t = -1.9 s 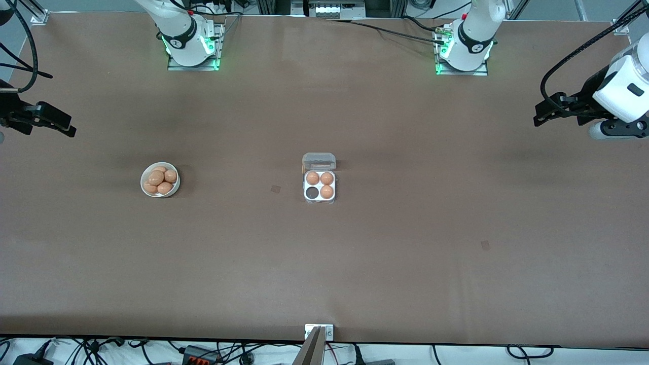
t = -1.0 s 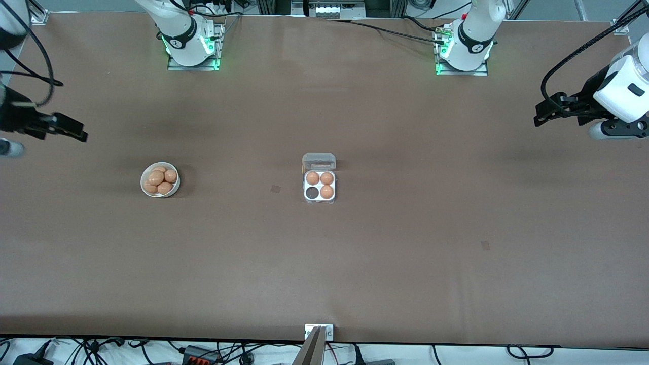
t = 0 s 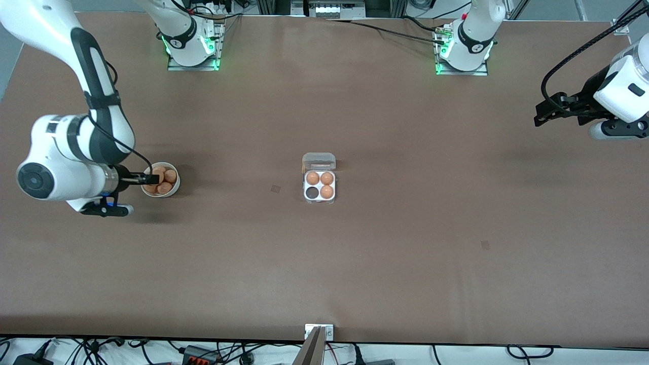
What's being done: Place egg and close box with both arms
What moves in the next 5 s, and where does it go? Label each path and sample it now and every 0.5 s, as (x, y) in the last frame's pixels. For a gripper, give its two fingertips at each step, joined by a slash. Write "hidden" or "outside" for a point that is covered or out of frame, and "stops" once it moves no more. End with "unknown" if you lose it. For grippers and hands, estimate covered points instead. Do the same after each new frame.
brown egg: (155, 177) (155, 177) (155, 177) (160, 180) (164, 183) (168, 185) (222, 197) (276, 209) (291, 203) (304, 196) (312, 193)
robot's right gripper: (128, 176)/(156, 178) (145, 180)/(170, 183) (141, 178)/(165, 182) (149, 177)/(161, 180) (143, 177)/(157, 179) (161, 188)/(174, 189) (217, 205)/(231, 204) (268, 210)/(283, 210) (296, 203)/(310, 203) (307, 197)/(321, 197) (303, 195)/(316, 196)

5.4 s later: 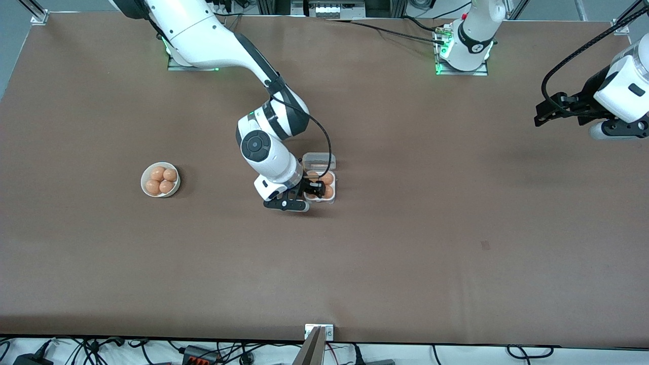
robot's left gripper: (537, 123)/(577, 122) (538, 123)/(579, 122) (546, 123)/(586, 121) (546, 121)/(576, 120) (557, 122)/(558, 122) (536, 116)/(537, 116) (473, 110)/(473, 110) (408, 128)/(408, 128) (358, 132)/(358, 133) (329, 136)/(330, 136) (325, 143)/(325, 143)
robot's right gripper: (301, 195)/(319, 196) (265, 189)/(294, 192) (192, 182)/(227, 184) (128, 176)/(165, 179) (71, 179)/(110, 182) (40, 162)/(81, 164) (32, 152)/(73, 153) (42, 142)/(81, 143) (40, 139)/(80, 140) (38, 139)/(79, 140) (30, 138)/(70, 140)

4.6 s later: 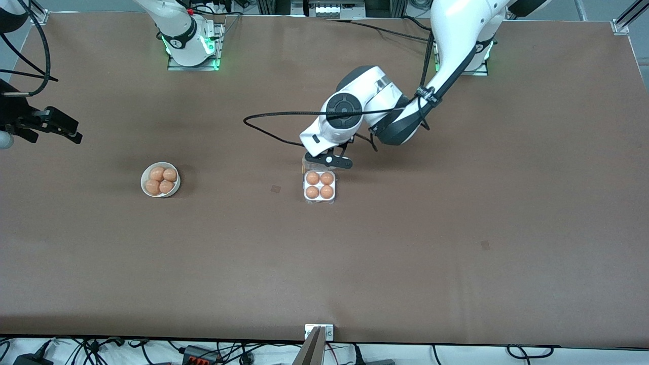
clear plastic egg box lid: (318, 161) (318, 163) (319, 172) (319, 181) (319, 184) hidden hidden hidden (319, 185) stops
robot's left gripper: (328, 139)/(329, 139) (324, 143)/(325, 143) (321, 153)/(321, 153) (317, 164)/(318, 164) (319, 177)/(319, 177) (318, 184)/(318, 184) (318, 185)/(318, 185) (328, 194)/(329, 194) (368, 195)/(369, 195) (439, 185)/(439, 186) (502, 162)/(502, 162)

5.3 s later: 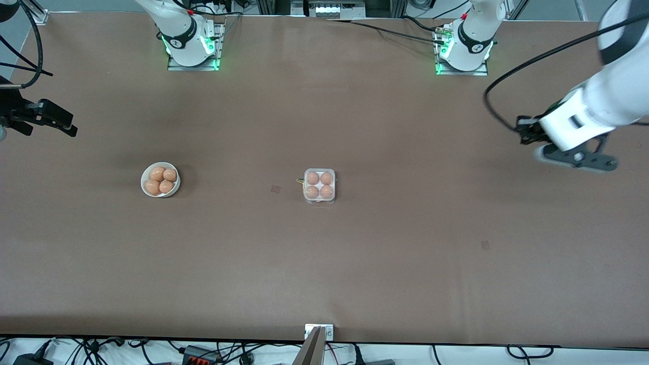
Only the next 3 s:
robot's left gripper: (524, 140)/(524, 140) (533, 129)/(533, 130) (531, 129)/(533, 129) (531, 130)/(546, 132) (533, 128)/(574, 131) (542, 126)/(584, 129) (541, 131)/(582, 133)

